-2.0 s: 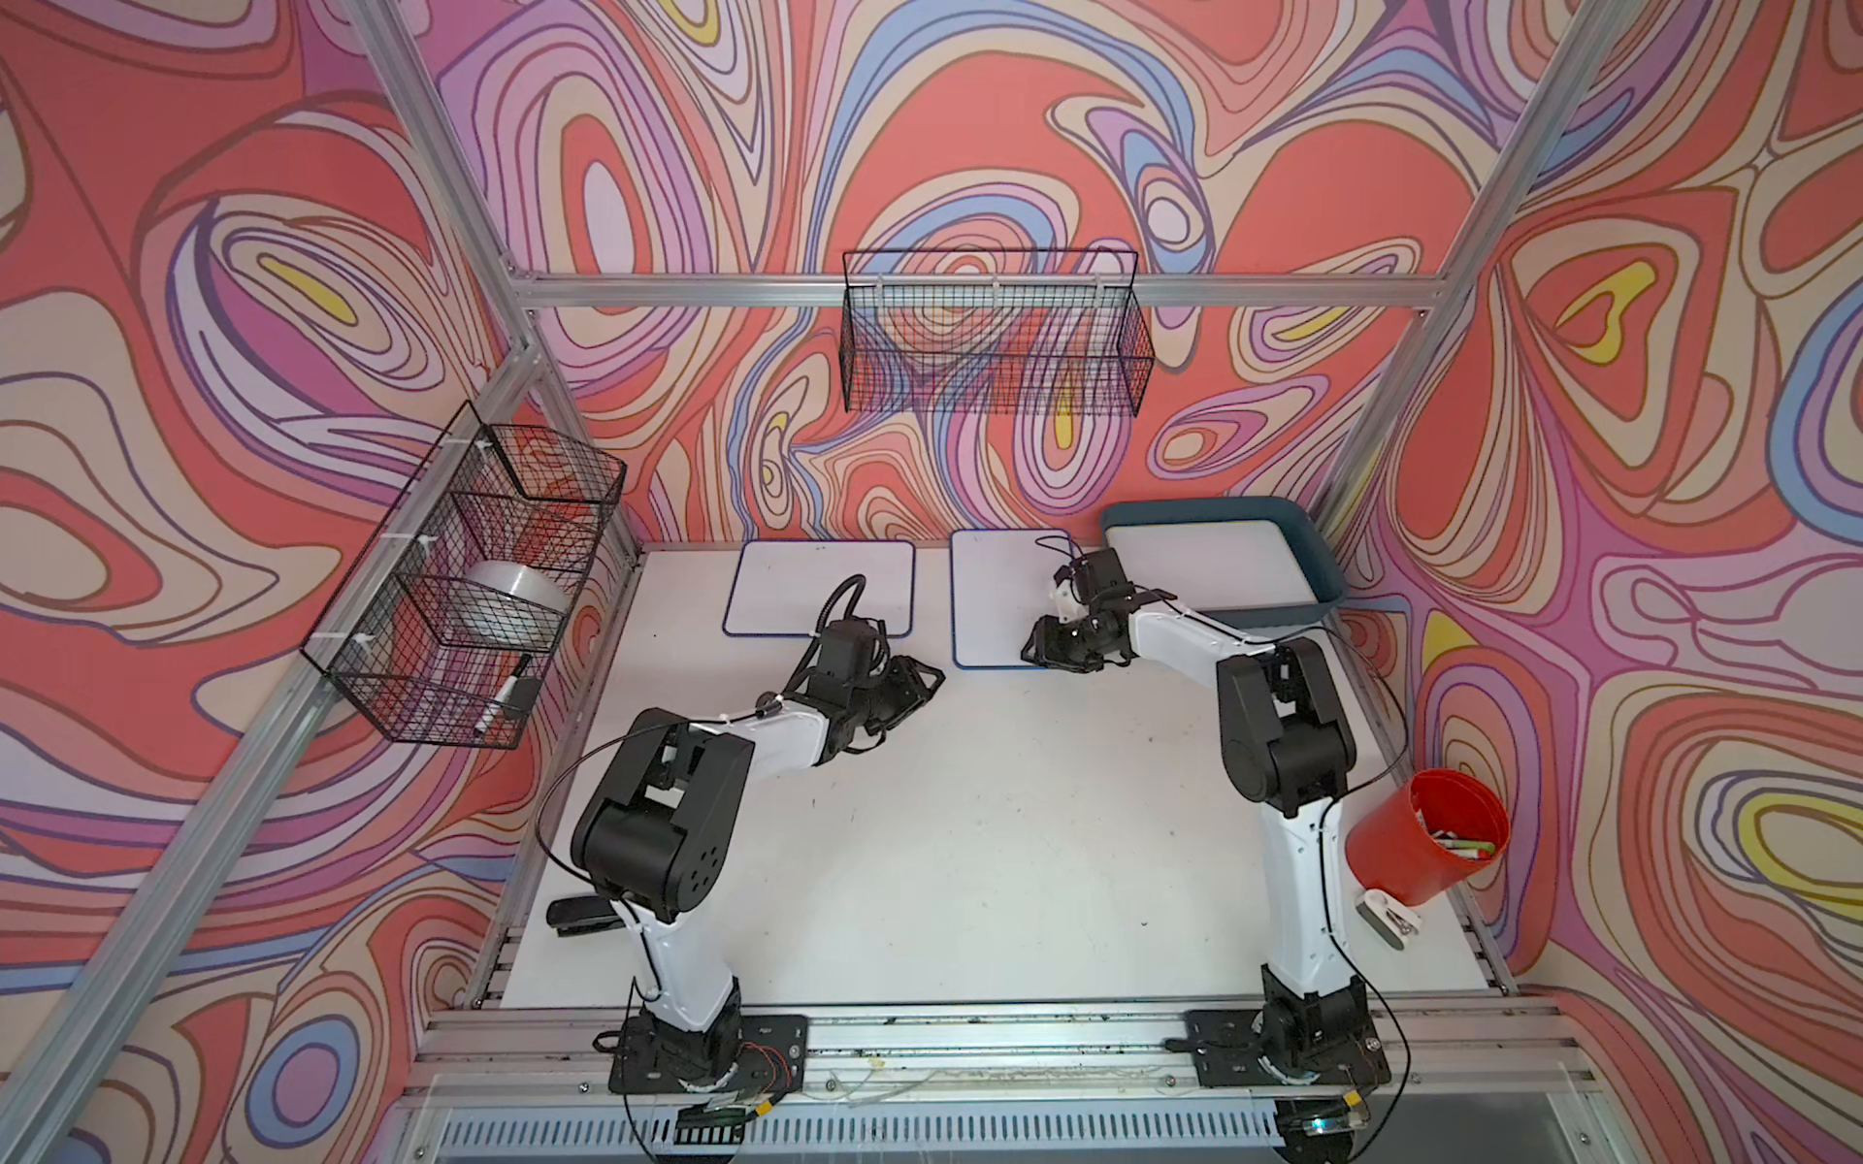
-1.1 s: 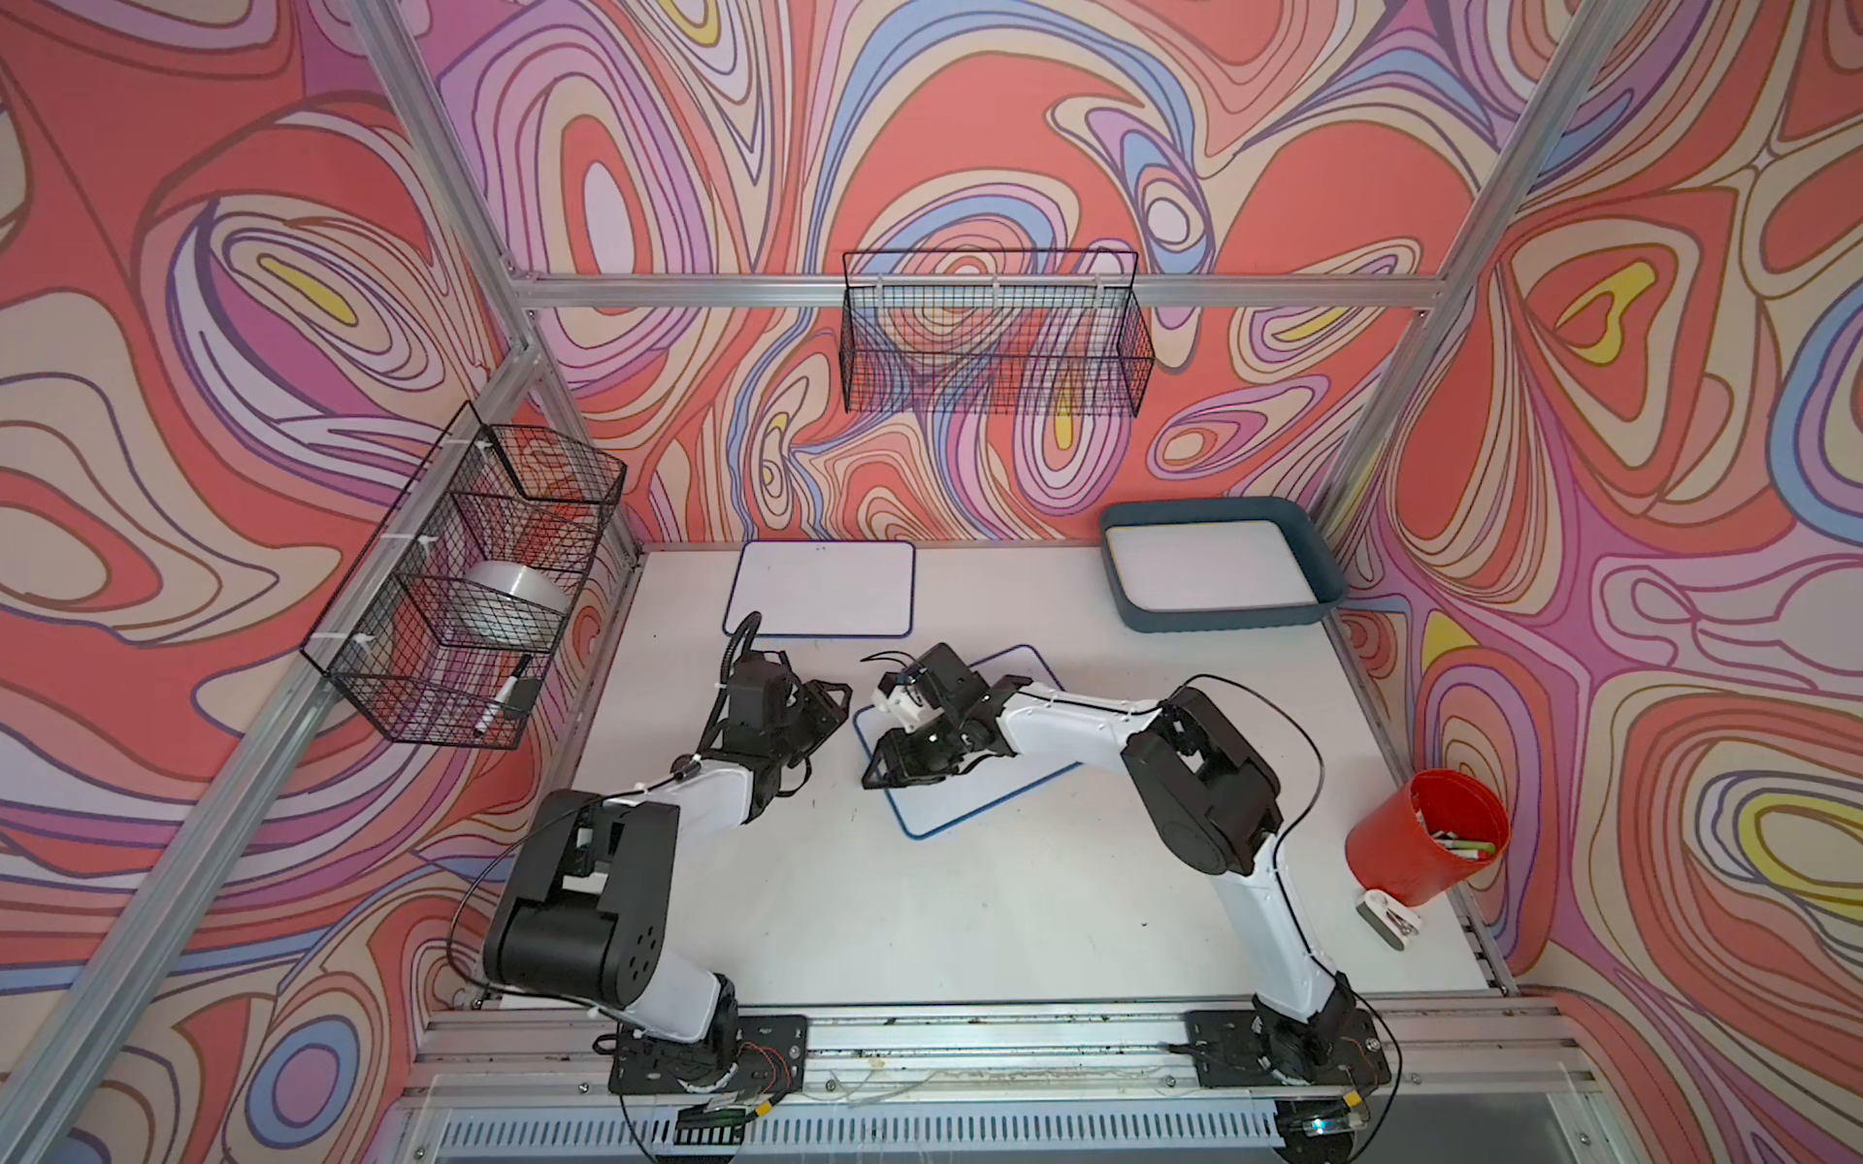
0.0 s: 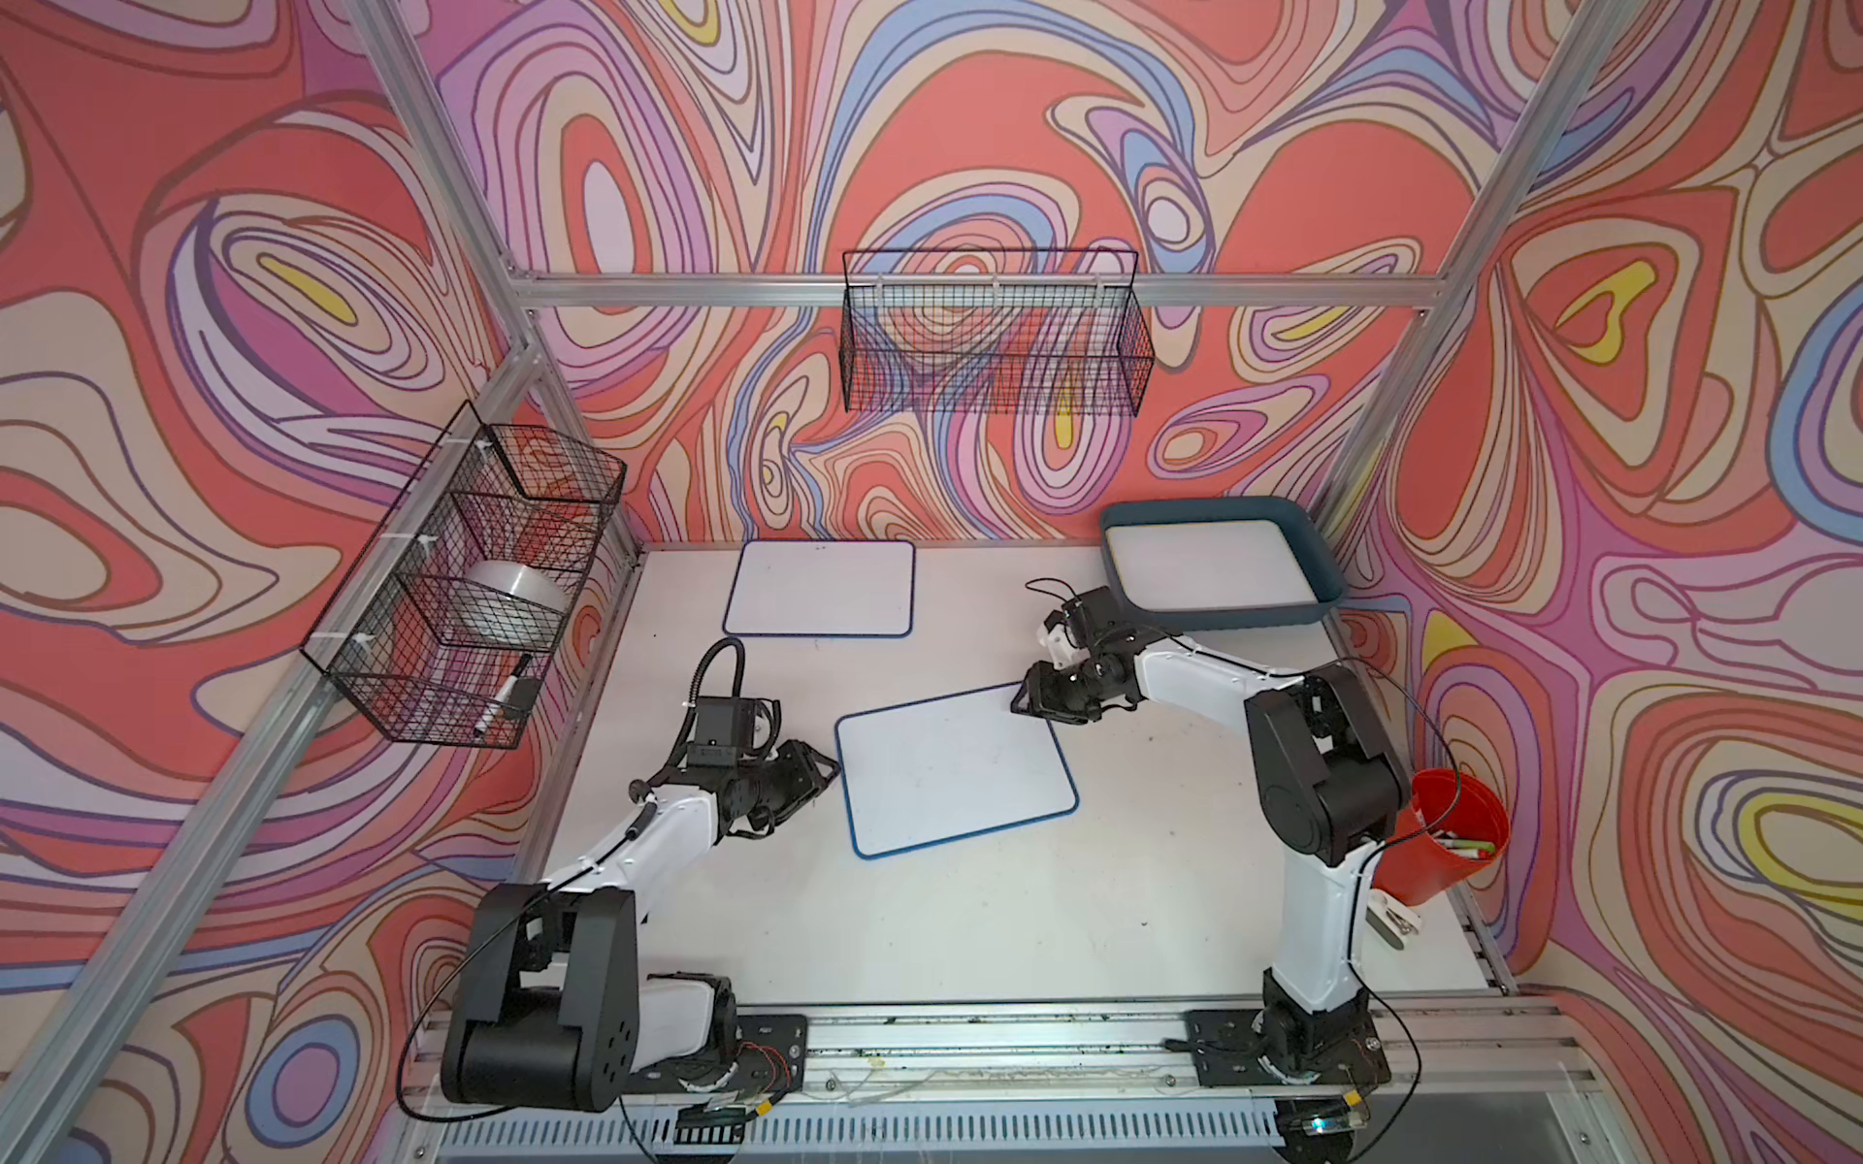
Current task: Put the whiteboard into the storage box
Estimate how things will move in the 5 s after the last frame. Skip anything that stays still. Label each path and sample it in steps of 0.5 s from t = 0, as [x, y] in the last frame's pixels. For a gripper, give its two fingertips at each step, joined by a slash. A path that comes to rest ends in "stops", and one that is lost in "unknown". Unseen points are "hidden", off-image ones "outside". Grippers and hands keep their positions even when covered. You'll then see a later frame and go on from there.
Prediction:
blue-framed whiteboard: [955, 768] [956, 767] [957, 766] [958, 765] [951, 756] [944, 749] [931, 736] [930, 735] [932, 737] [934, 738] [934, 719]
robot's left gripper: [811, 788]/[833, 771] [828, 811]/[852, 795] [841, 814]/[864, 798] [851, 800]/[872, 784] [849, 793]/[870, 776] [839, 773]/[860, 757] [824, 746]/[845, 730] [823, 744]/[843, 726] [828, 759]/[849, 740] [843, 780]/[863, 759] [841, 746]/[861, 725]
robot's right gripper: [1014, 706]/[1037, 711] [1045, 711]/[1067, 717] [1041, 722]/[1063, 728] [1036, 718]/[1054, 728] [1032, 708]/[1048, 719] [1026, 709]/[1042, 720] [1015, 705]/[1030, 718] [1011, 694]/[1025, 708] [1006, 681]/[1020, 694] [1005, 669]/[1017, 682] [1006, 663]/[1019, 677]

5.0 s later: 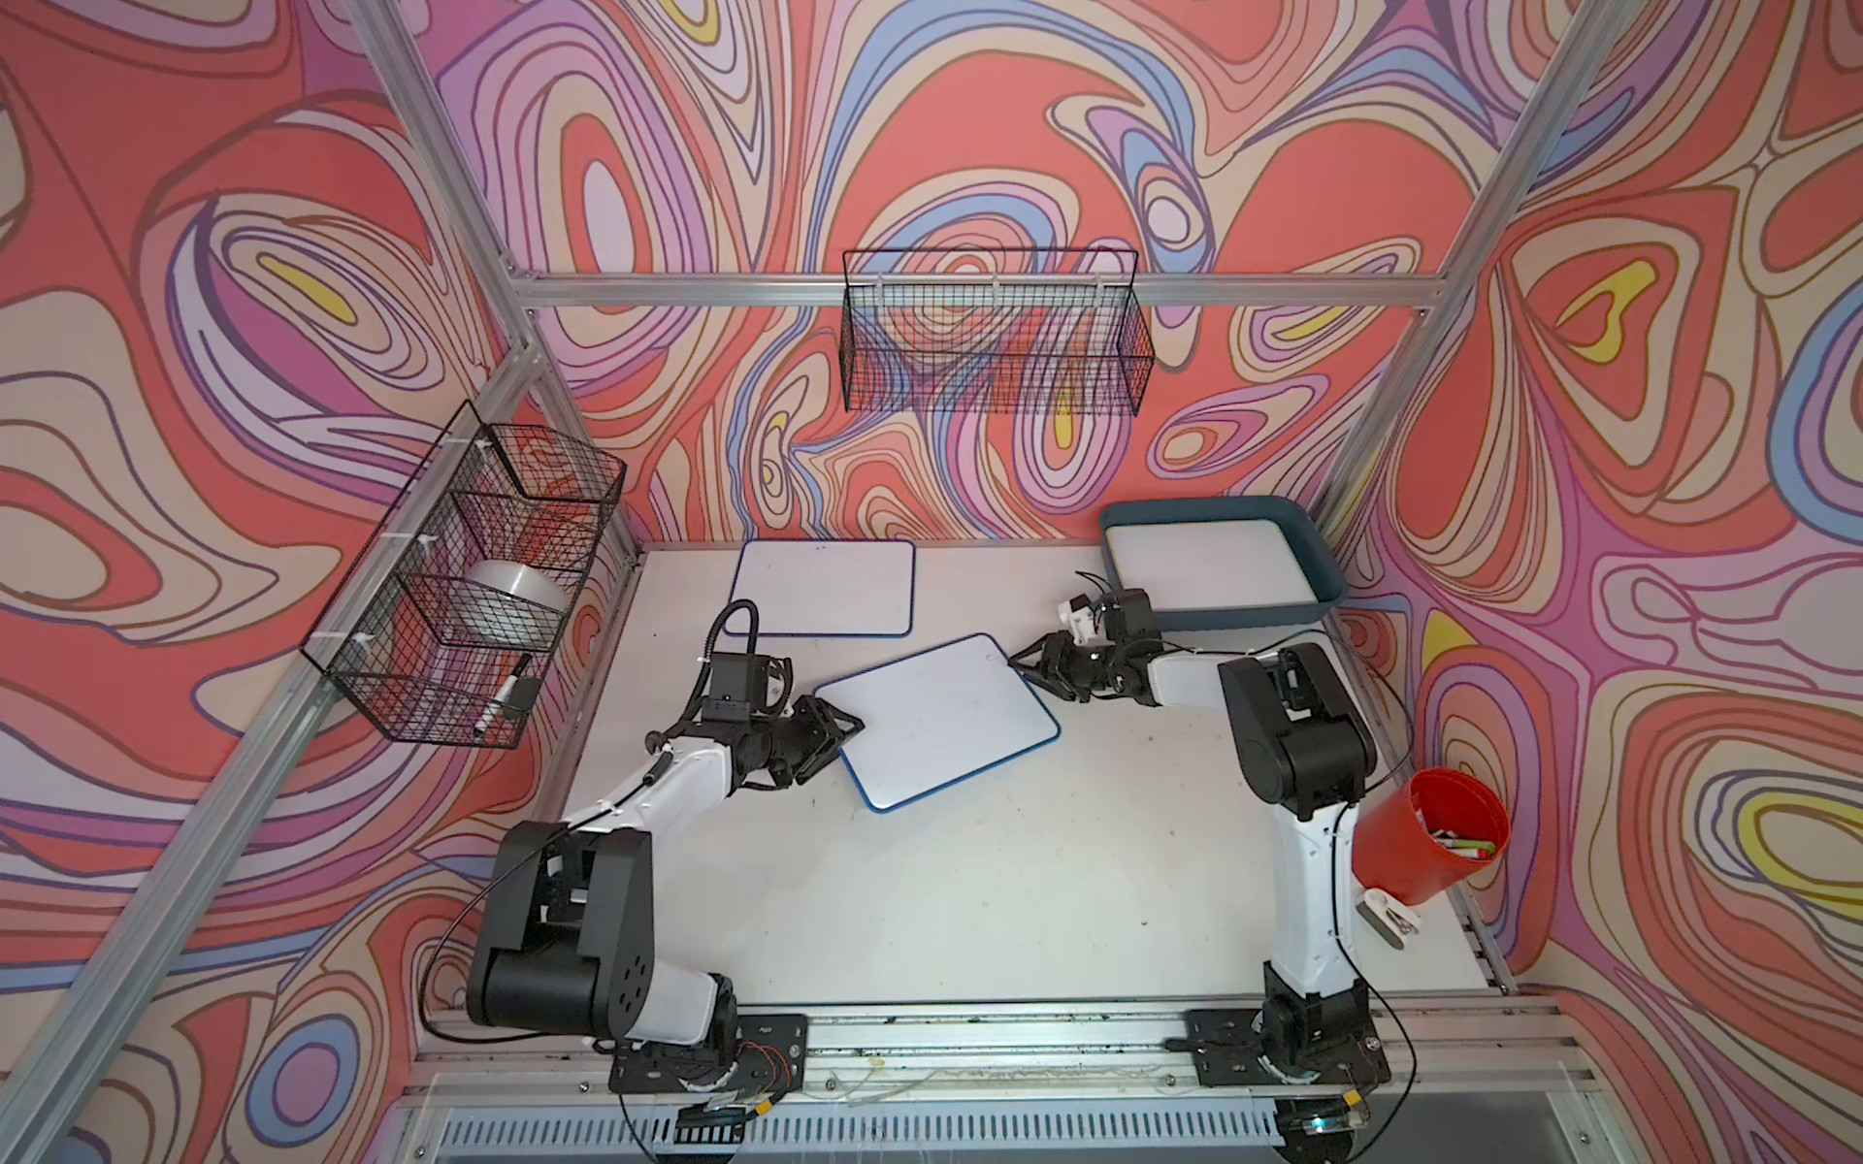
blue-framed whiteboard: [934, 722] [929, 684] [912, 662] [911, 658] [901, 666] [891, 674] [883, 679] [877, 683] [876, 687] [874, 689] [846, 679]
robot's left gripper: [842, 748]/[861, 727] [833, 683]/[849, 665] [853, 638]/[866, 624] [868, 636]/[877, 622] [856, 641]/[869, 625] [843, 661]/[859, 644] [835, 655]/[850, 636] [822, 647]/[840, 632] [816, 662]/[825, 656] [813, 664]/[813, 664] [775, 676]/[775, 676]
robot's right gripper: [1006, 663]/[1019, 677] [1005, 663]/[1016, 677] [973, 693]/[983, 708] [969, 695]/[979, 711] [963, 706]/[973, 722] [960, 714]/[970, 730] stops

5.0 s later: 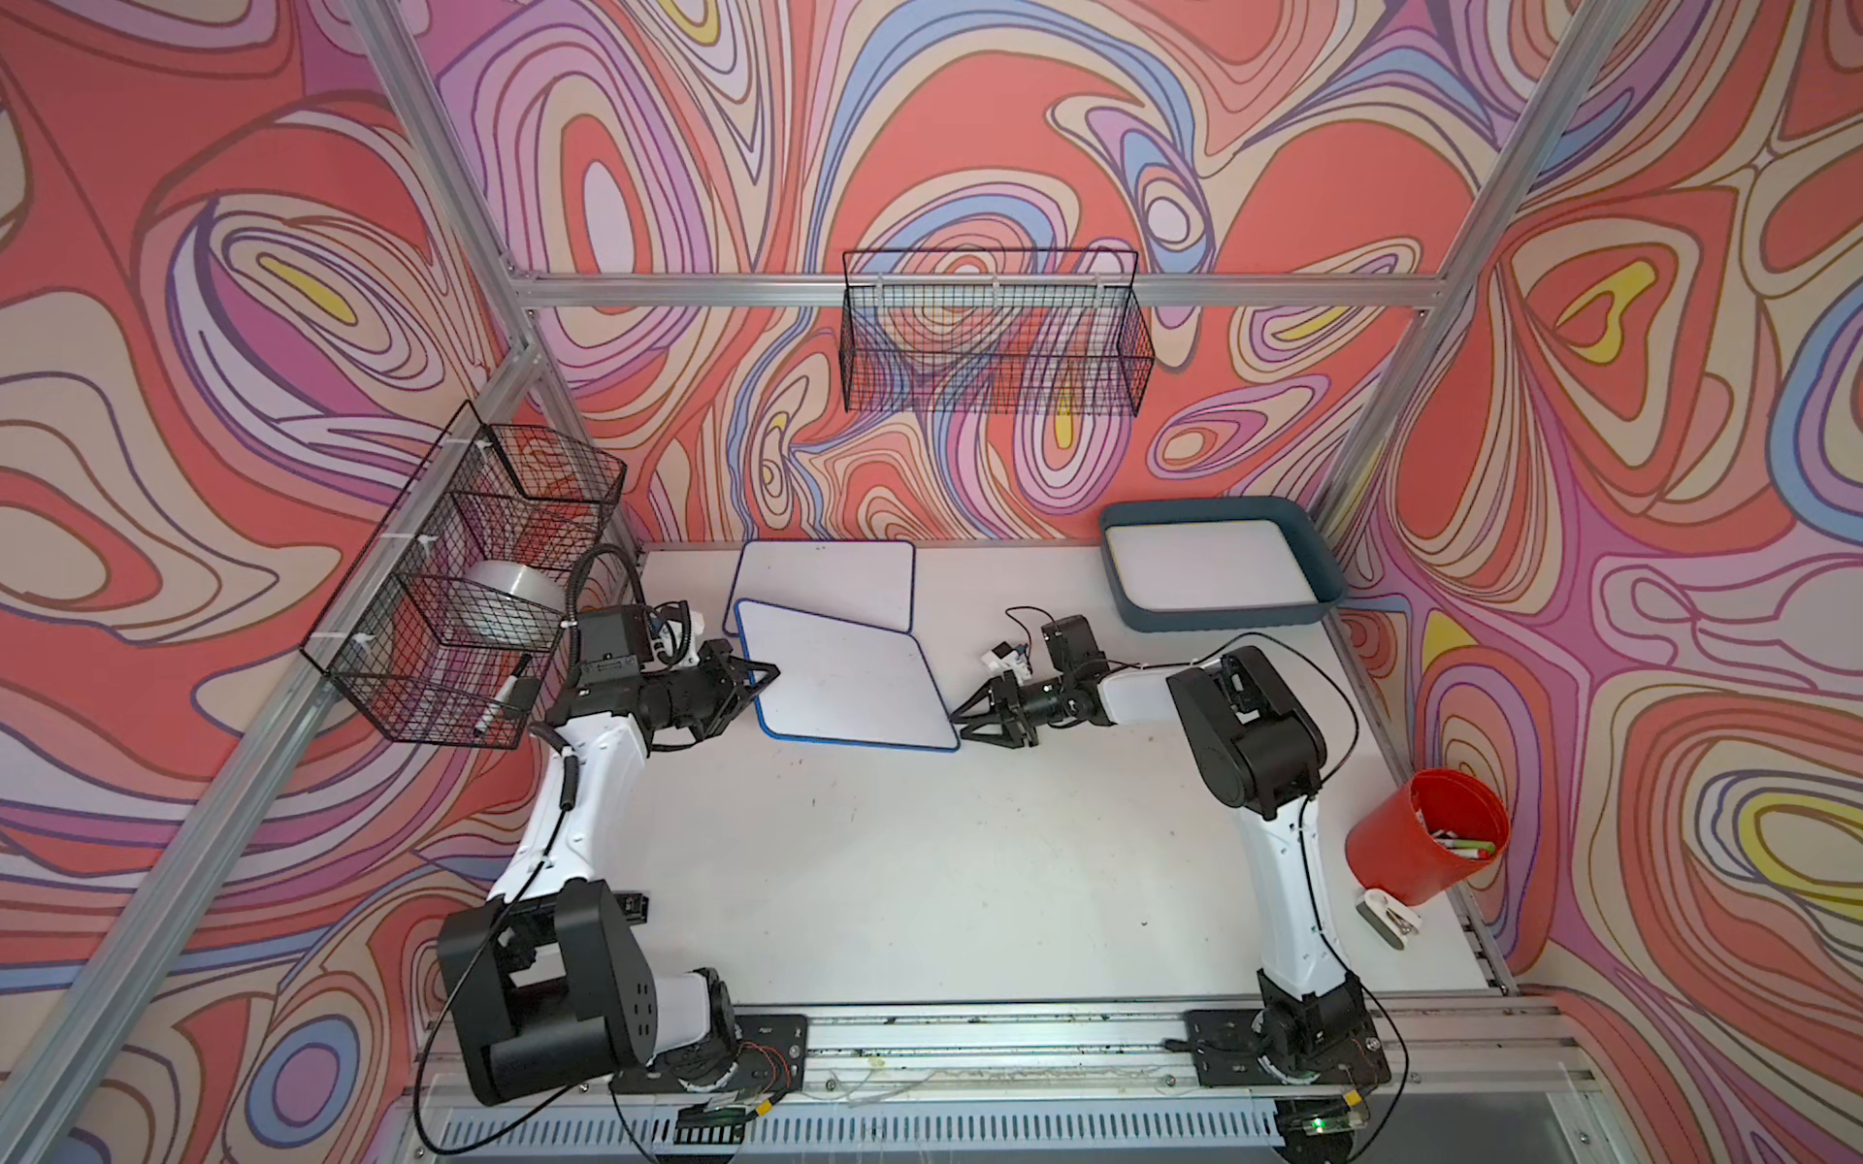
blue-framed whiteboard: [844, 678] [834, 639] [835, 620] [868, 598] [890, 595] [906, 596] [925, 597] [949, 599] [967, 605] [1010, 597] [1086, 562]
robot's left gripper: [773, 675]/[773, 674] [767, 664]/[767, 663] [763, 650]/[763, 649] [805, 631]/[805, 631] [840, 615]/[840, 614] [853, 614]/[853, 614] [869, 626]/[869, 626] [893, 640]/[893, 640] [908, 652]/[909, 646] [893, 658]/[895, 645] [876, 670]/[878, 656]
robot's right gripper: [953, 718]/[963, 734] [968, 682]/[977, 699] [975, 646]/[980, 665] [942, 634]/[943, 653] [951, 630]/[950, 648] [962, 623]/[960, 638] [975, 622]/[974, 631] [997, 625]/[996, 628] [1016, 625]/[1015, 627] [1052, 617]/[1052, 619] [1121, 587]/[1120, 589]

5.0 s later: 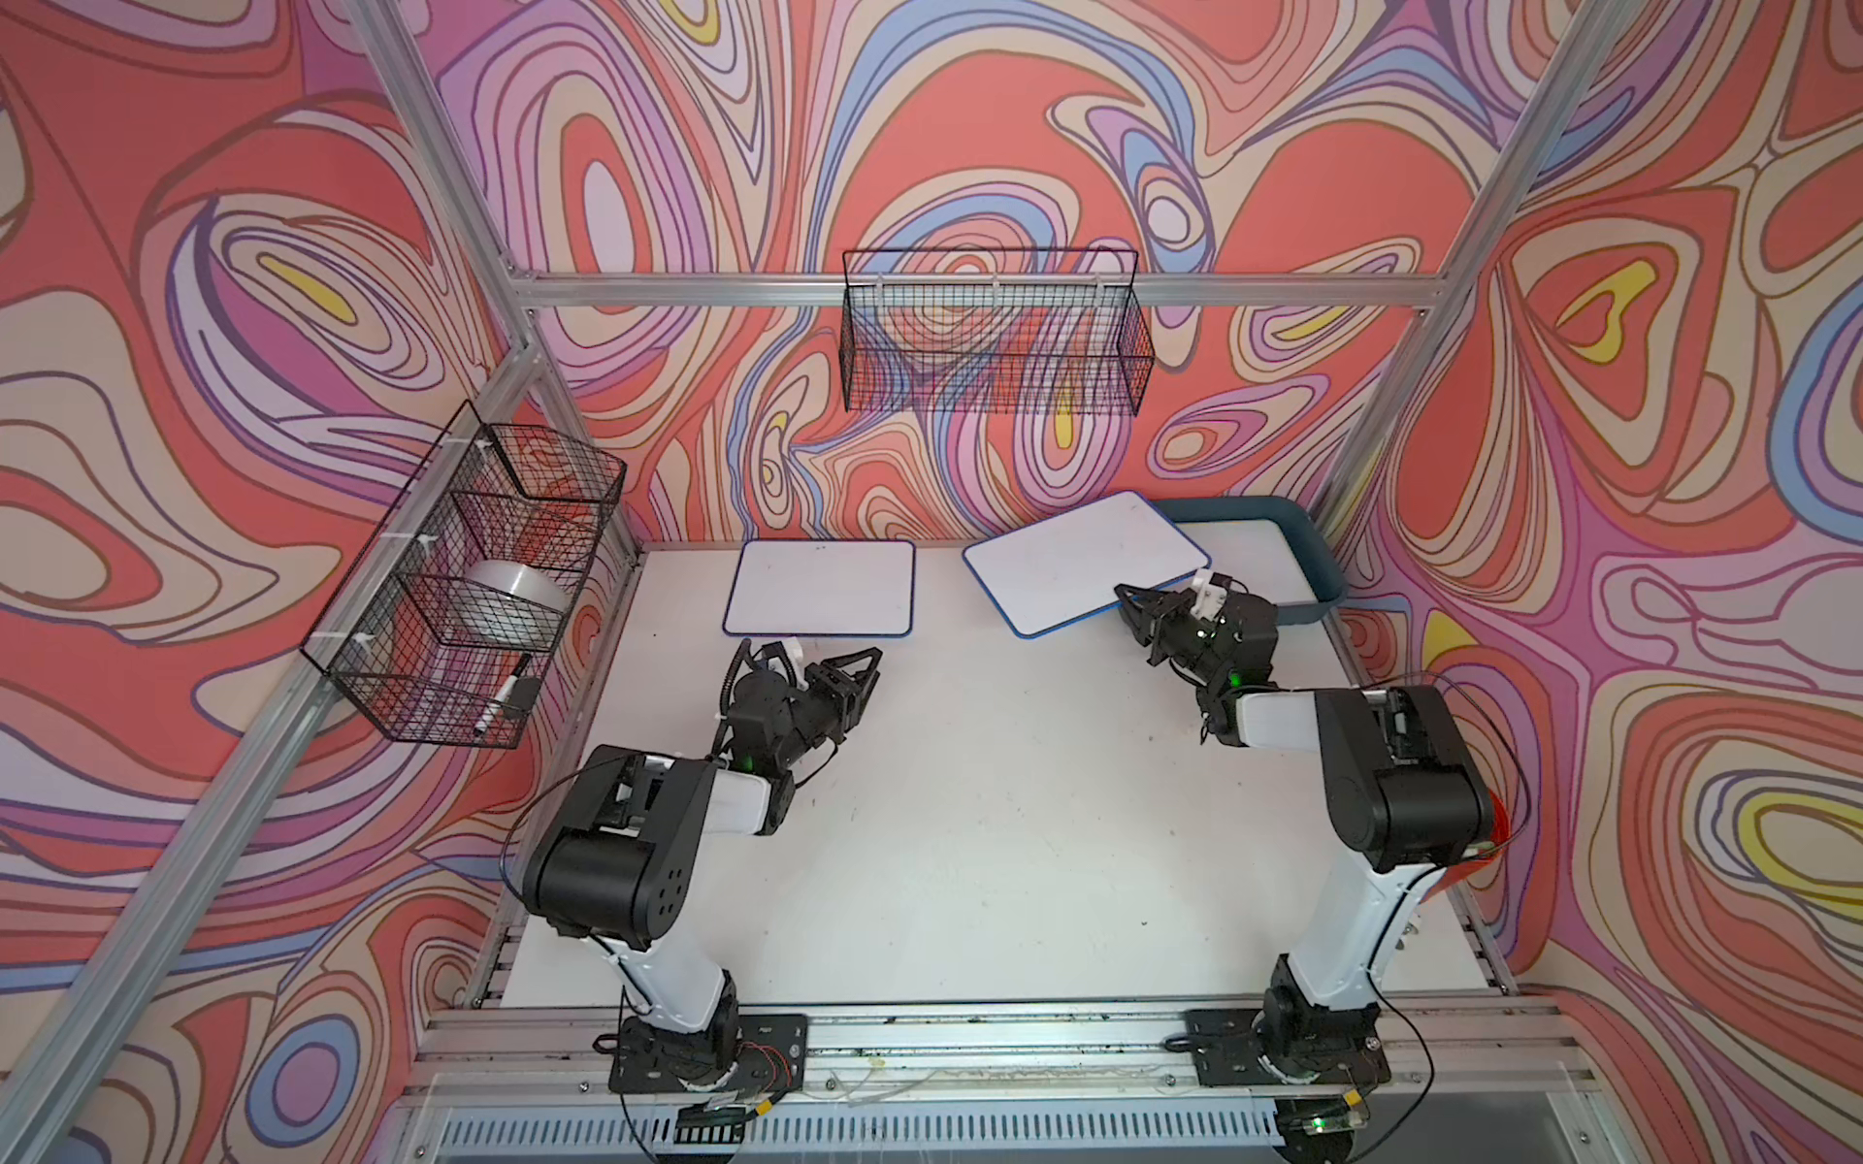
blue-framed whiteboard: [1086, 562] [1205, 544] [1243, 559] [1223, 565] stops
robot's left gripper: [876, 670]/[878, 656] [855, 675]/[859, 658] [816, 692]/[827, 669] [814, 696]/[825, 674] [818, 707]/[829, 686] [822, 705]/[833, 685] [839, 701]/[850, 681] [838, 691]/[852, 673] [852, 656]/[872, 642] [888, 626]/[910, 621] [903, 625]/[924, 621]
robot's right gripper: [1121, 587]/[1120, 589] [1224, 574]/[1224, 577] [1261, 588]/[1260, 591] [1247, 576]/[1245, 585] [1246, 574]/[1244, 588] [1247, 559]/[1244, 576] [1248, 550]/[1246, 568] [1237, 550]/[1237, 568] [1101, 607]/[1110, 621] [1038, 660]/[1050, 670] [1038, 666]/[1050, 676]

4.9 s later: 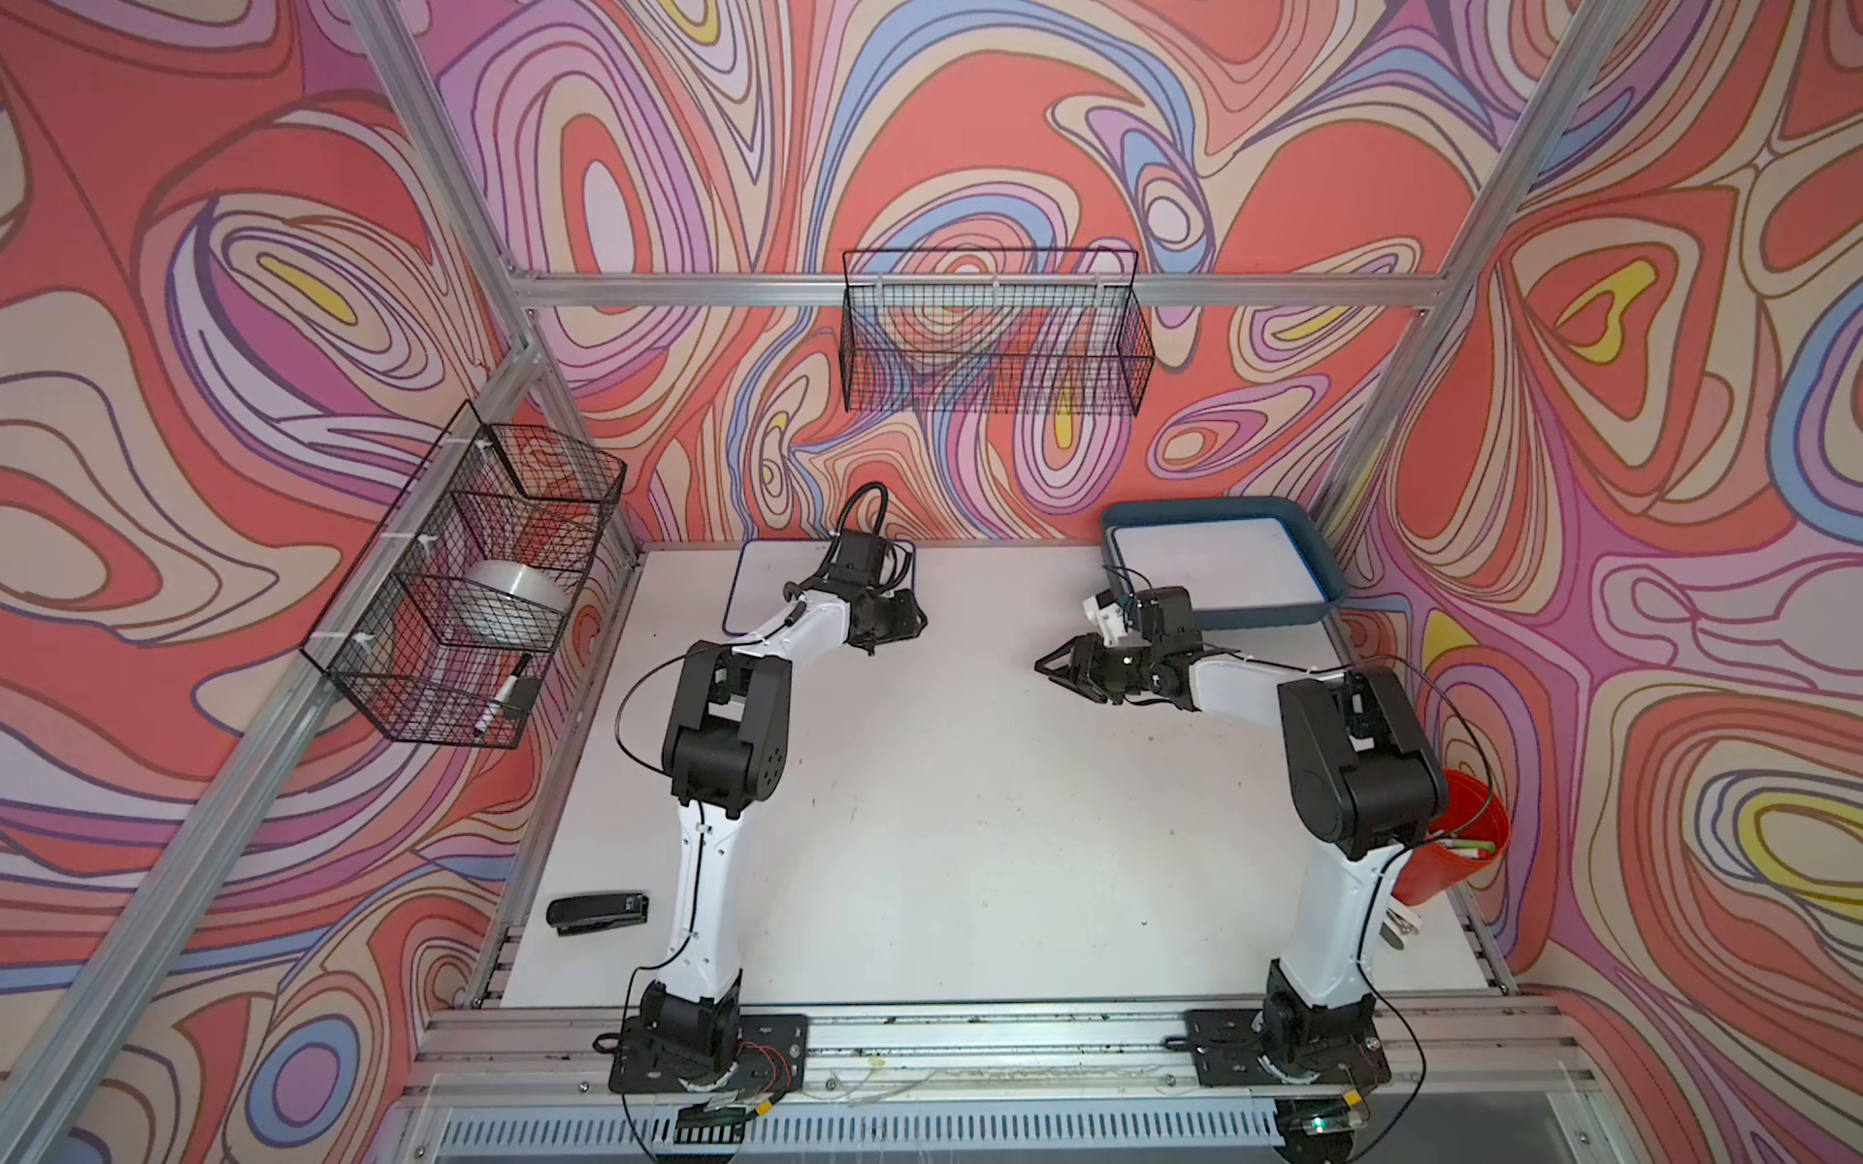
blue-framed whiteboard: [821, 588] [821, 588] [821, 588] [877, 636] [931, 694] [949, 716] [949, 716] [949, 716] [958, 719] [964, 725] [962, 702]
robot's left gripper: [901, 625]/[922, 621] [908, 622]/[928, 619] [910, 628]/[930, 624] [950, 682]/[970, 677] [1043, 777]/[1063, 770] [993, 712]/[1018, 704] [839, 699]/[862, 684] [841, 719]/[865, 706] [852, 726]/[873, 712] [855, 725]/[874, 708] [854, 702]/[870, 683]
robot's right gripper: [1038, 666]/[1051, 675] [1036, 670]/[1049, 679] [1034, 666]/[1047, 676] [1032, 675]/[1045, 685] [1036, 678]/[1051, 689] [1037, 677]/[1052, 688] [1062, 696]/[1078, 707] [1059, 692]/[1075, 703] [1045, 675]/[1058, 687] [1038, 664]/[1051, 676] [1034, 656]/[1046, 668]

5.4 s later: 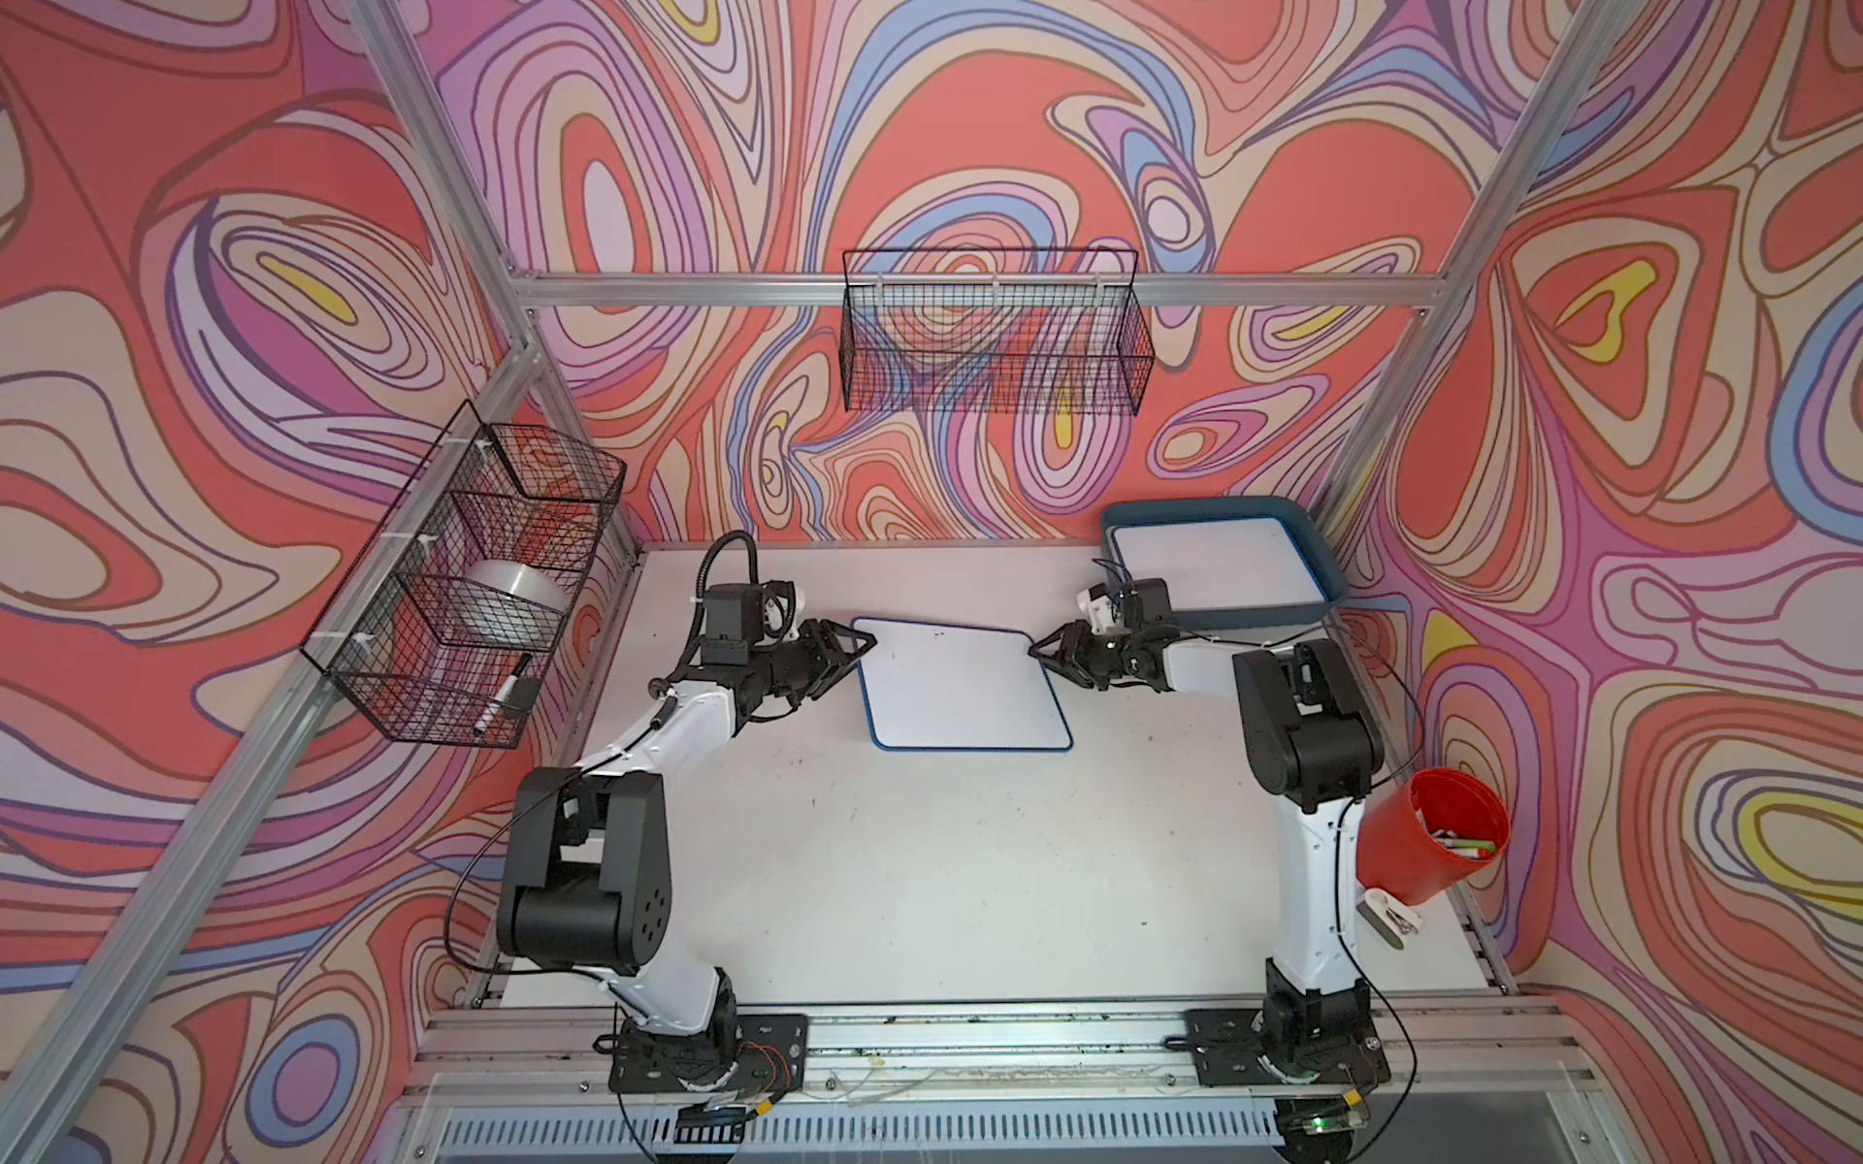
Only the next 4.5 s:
blue-framed whiteboard: [961, 684] [956, 675] [948, 675] [942, 675] [938, 679] [921, 695] [886, 722] [879, 727] [865, 727] [859, 727]
robot's left gripper: [858, 662]/[873, 644] [858, 640]/[871, 624] [846, 644]/[855, 627] [840, 639]/[844, 622] [834, 647]/[836, 630] [827, 665]/[829, 646] [874, 692]/[878, 673] [809, 686]/[832, 669] [818, 640]/[843, 629] [818, 672]/[842, 662]
robot's right gripper: [1028, 653]/[1041, 665] [1023, 649]/[1034, 662] [1022, 648]/[1033, 662] [1021, 648]/[1032, 661] [1019, 649]/[1029, 663] [1017, 650]/[1027, 664] [976, 686]/[985, 700] [989, 702]/[1002, 714] [952, 793]/[968, 802] [927, 758]/[943, 766]

